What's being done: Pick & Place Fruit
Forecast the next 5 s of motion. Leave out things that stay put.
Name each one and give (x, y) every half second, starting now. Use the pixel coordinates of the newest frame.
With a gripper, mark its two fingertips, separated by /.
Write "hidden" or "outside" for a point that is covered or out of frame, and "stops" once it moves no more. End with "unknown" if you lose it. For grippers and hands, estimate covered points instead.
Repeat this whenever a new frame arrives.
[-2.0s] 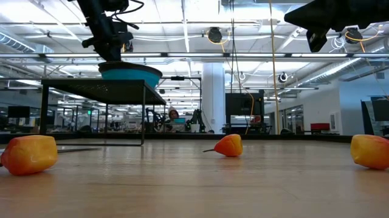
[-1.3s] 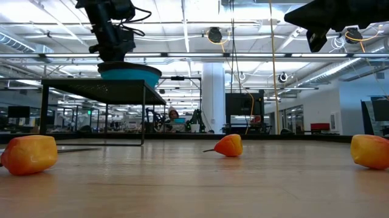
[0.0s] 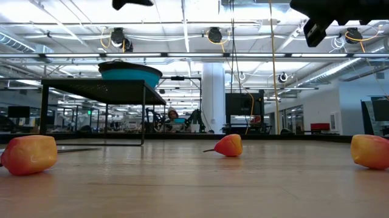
large orange pepper: (29, 155) (29, 155) (29, 155) (29, 155) (29, 155) (29, 155) (29, 155) (30, 155) (25, 151) (100, 35) hidden
robot's left gripper: (152, 6)/outside outside outside (70, 19)/outside outside (32, 137)/outside (59, 141)/outside (68, 171)/(21, 175) (45, 175)/(17, 176) (112, 61)/(102, 46) outside
robot's right gripper: (292, 5)/(292, 5) (290, 9)/(290, 9) (290, 11)/(290, 11) (291, 13)/(291, 13) (291, 13)/(291, 13) (291, 13)/(291, 13) (291, 14)/(291, 14) (291, 20)/(291, 20) stops

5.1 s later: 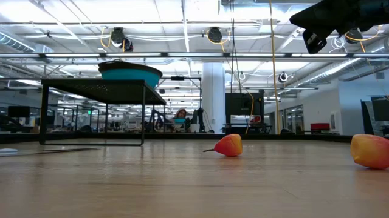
large orange pepper: hidden hidden hidden hidden hidden hidden hidden (138, 37) (131, 36) (132, 53) (136, 62)
robot's left gripper: outside outside outside outside outside outside (170, 11)/outside (143, 41)/(147, 36) (136, 42)/(139, 42) (136, 59)/(139, 58) (141, 71)/(143, 70)

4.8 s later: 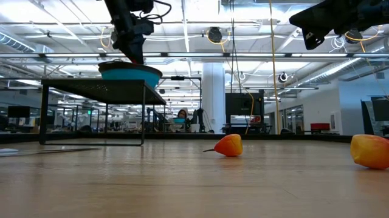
robot's left gripper: (140, 66)/(142, 65) (141, 74)/(144, 73) (141, 74)/(144, 73) (141, 64)/(146, 63) (152, 19)/(156, 10) outside outside (246, 13)/outside (236, 63)/(247, 52) (223, 104)/(233, 99) (228, 131)/(233, 137)
robot's right gripper: (291, 21)/(291, 21) (290, 16)/(290, 16) (290, 16)/(290, 16) (290, 16)/(290, 16) (290, 16)/(290, 16) (291, 18)/(291, 18) (292, 24)/(292, 24) (293, 27)/(293, 27) (305, 29)/(305, 29) (323, 29)/(323, 29) (325, 31)/(325, 31)

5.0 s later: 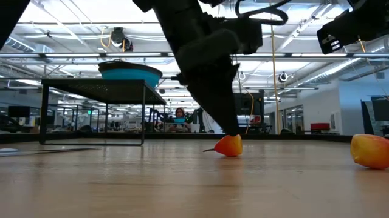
small red-orange pepper: (229, 145) (229, 134) (230, 124) (231, 113) hidden hidden hidden hidden hidden hidden hidden
robot's left gripper: (228, 131)/(233, 137) (229, 148)/(233, 157) (230, 149)/(232, 155) (232, 122)/(234, 123) outside outside outside outside outside outside outside

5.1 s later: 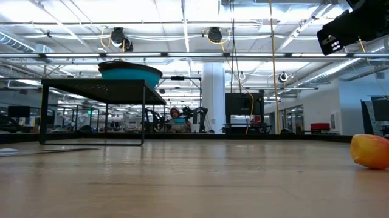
small red-orange pepper: hidden (176, 18) (165, 42) (149, 58) (142, 64) hidden hidden hidden hidden hidden hidden
robot's left gripper: outside (178, 23)/(182, 19) (168, 47)/(172, 46) (148, 62)/(152, 62) (143, 67)/(147, 66) (139, 73)/(143, 73) (140, 73)/(144, 73) (144, 63)/(151, 61) (170, 10)/(173, 4) outside outside
robot's right gripper: (325, 31)/(325, 31) (325, 31)/(325, 31) (325, 32)/(325, 32) (325, 32)/(325, 32) (325, 32)/(325, 32) (324, 32)/(324, 32) (324, 32)/(324, 32) (321, 14)/(321, 14) outside outside outside

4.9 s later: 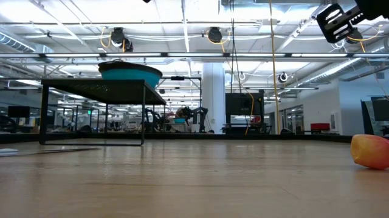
robot's left gripper: outside (194, 1)/(194, 1) outside outside outside outside (78, 7)/(78, 7) (85, 15)/(84, 14) (89, 22)/(88, 22) stops
robot's right gripper: outside outside outside outside outside outside (354, 51)/(354, 51) (376, 51)/(362, 60) outside/(357, 95) outside/(357, 122) (378, 137)/(347, 145)

